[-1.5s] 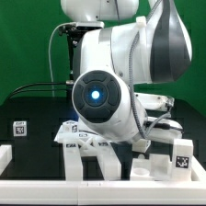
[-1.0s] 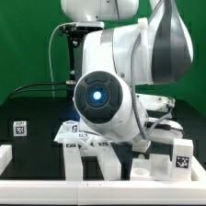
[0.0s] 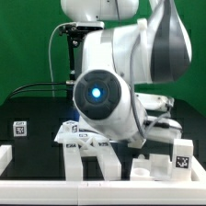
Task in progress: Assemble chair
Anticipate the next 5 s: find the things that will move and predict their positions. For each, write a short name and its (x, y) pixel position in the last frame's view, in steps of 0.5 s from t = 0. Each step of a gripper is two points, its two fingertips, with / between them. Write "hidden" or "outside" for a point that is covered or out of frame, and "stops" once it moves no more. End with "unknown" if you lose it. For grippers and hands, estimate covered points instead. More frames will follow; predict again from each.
white chair leg: (137, 141) (139, 131) (141, 122) (142, 124) (143, 135) (145, 144) (144, 148) (142, 151) (144, 157) (145, 158) (146, 158)
gripper: (133, 135)/(145, 137) (132, 112)/(145, 113) (129, 112)/(144, 111) (132, 119)/(149, 118) (131, 125)/(149, 124) (137, 136)/(154, 135) (135, 137)/(152, 136) (133, 141)/(149, 140) (134, 147)/(151, 147) (129, 148)/(161, 147) (128, 149)/(168, 146)

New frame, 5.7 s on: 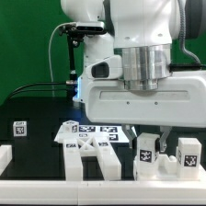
white chair leg: (148, 158) (148, 159) (149, 160) (150, 161) (150, 161) (148, 161) (147, 161) (150, 161) (151, 160) (154, 155) (152, 160)
gripper: (140, 148)/(157, 149) (146, 147)/(155, 152) (146, 147)/(159, 152) (131, 149)/(166, 151) (136, 152)/(168, 151) (145, 149)/(161, 152) (148, 150)/(156, 155) (140, 148)/(172, 153) (133, 152)/(173, 151) (136, 153)/(176, 151) (143, 152)/(162, 153)

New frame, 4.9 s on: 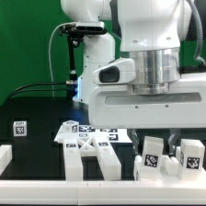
white chair leg: (152, 160) (150, 160) (150, 162) (150, 162) (150, 162) (149, 162) (149, 162) (149, 162) (150, 162) (150, 162) (147, 161)
gripper: (142, 152)/(167, 152) (146, 150)/(161, 154) (150, 151)/(157, 157) (140, 149)/(173, 156) (130, 153)/(170, 153) (137, 153)/(163, 153) (143, 151)/(157, 155) (146, 151)/(150, 157) (139, 147)/(167, 156) (131, 152)/(171, 154) (136, 153)/(165, 154)

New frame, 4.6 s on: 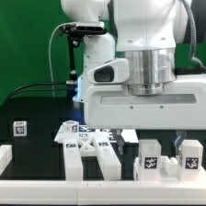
white chair leg: (150, 162) (147, 161) (144, 160) (141, 159) stops
white chair seat: (167, 173) (165, 172) (162, 171) (161, 170) stops
white chair back: (89, 155) (89, 155) (89, 155) (89, 155) (89, 155) (89, 155) (89, 155) (89, 155) (89, 155) (88, 155) (84, 155)
gripper: (130, 153)/(171, 154) (139, 153)/(160, 154) (134, 150)/(151, 152) (132, 148)/(154, 150) (132, 136)/(171, 139) (132, 129)/(171, 130) (128, 128)/(165, 127) (129, 140)/(165, 140) (132, 158)/(166, 158) (130, 161)/(165, 161) (120, 163)/(156, 164)

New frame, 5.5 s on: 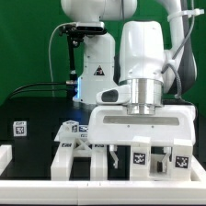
white chair leg: (140, 159) (141, 159) (141, 156) (142, 143) (143, 130) (140, 135) (135, 153) (136, 159) (138, 164) (140, 170) (141, 170)
white chair seat: (160, 171) (161, 171) (161, 168) (162, 152) (163, 136) (156, 133) (152, 137) (153, 142) (155, 147) (156, 153) (158, 152)
gripper: (123, 169)/(158, 171) (131, 170)/(149, 171) (131, 169)/(149, 170) (133, 134)/(150, 134) (133, 128)/(150, 128) (131, 121)/(148, 121) (124, 120)/(142, 121) (124, 128)/(142, 129) (121, 130)/(138, 131) (130, 136)/(147, 138) (137, 136)/(154, 138)

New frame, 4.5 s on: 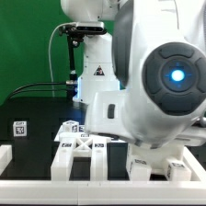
white chair leg: (140, 170) (141, 170) (143, 170) stops
white chair seat: (156, 153) (158, 152) (159, 151) stops
gripper: (130, 136)/(147, 138) (137, 136)/(154, 138) (127, 136)/(160, 139) (124, 137)/(161, 140) (103, 117)/(141, 116) (93, 114)/(131, 114) (52, 130)/(88, 129) (46, 135)/(82, 134) (45, 141)/(80, 141) (42, 145)/(76, 144) (40, 161)/(73, 160)

